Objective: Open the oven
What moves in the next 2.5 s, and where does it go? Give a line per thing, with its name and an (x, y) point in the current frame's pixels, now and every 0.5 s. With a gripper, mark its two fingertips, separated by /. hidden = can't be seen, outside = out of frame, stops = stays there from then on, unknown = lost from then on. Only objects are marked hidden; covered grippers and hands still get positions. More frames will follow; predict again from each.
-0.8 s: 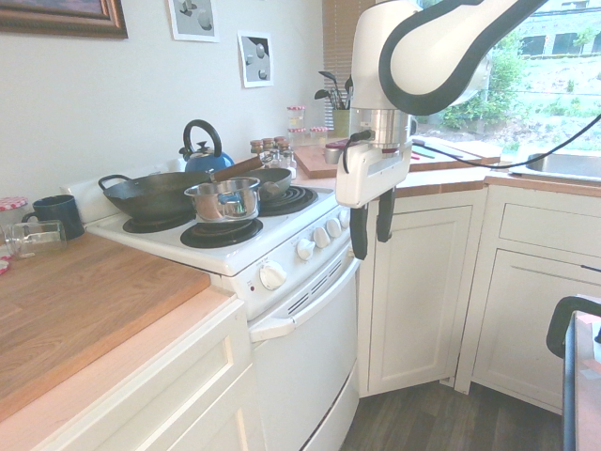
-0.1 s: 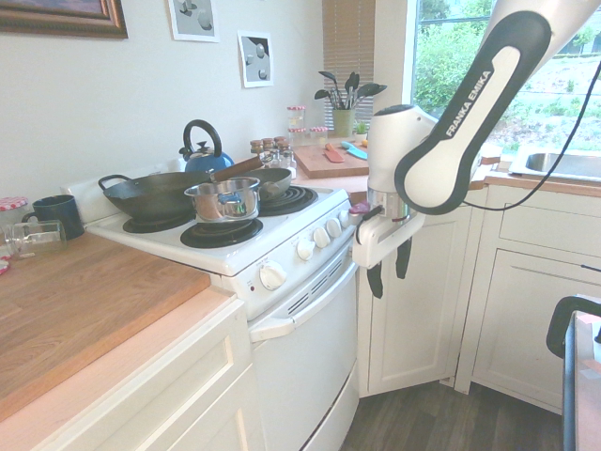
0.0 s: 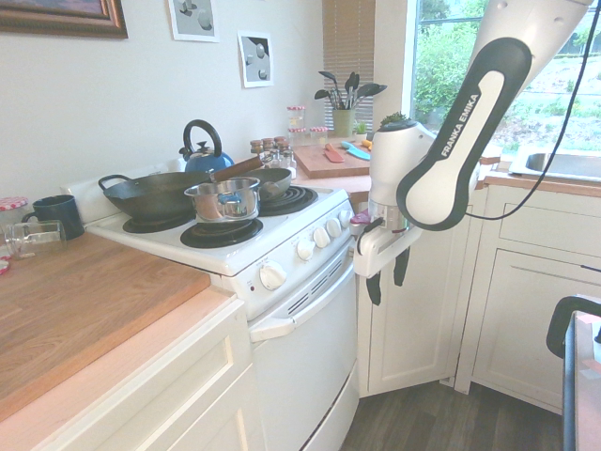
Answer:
white oven door: (307, 350) (307, 350) (307, 350) (315, 356) (331, 365) (368, 376)
robot gripper: (377, 304)/(398, 286) (335, 298)/(356, 280) (315, 301)/(334, 283) (340, 317)/(357, 297) (371, 335)/(386, 314) (415, 356)/(427, 335)

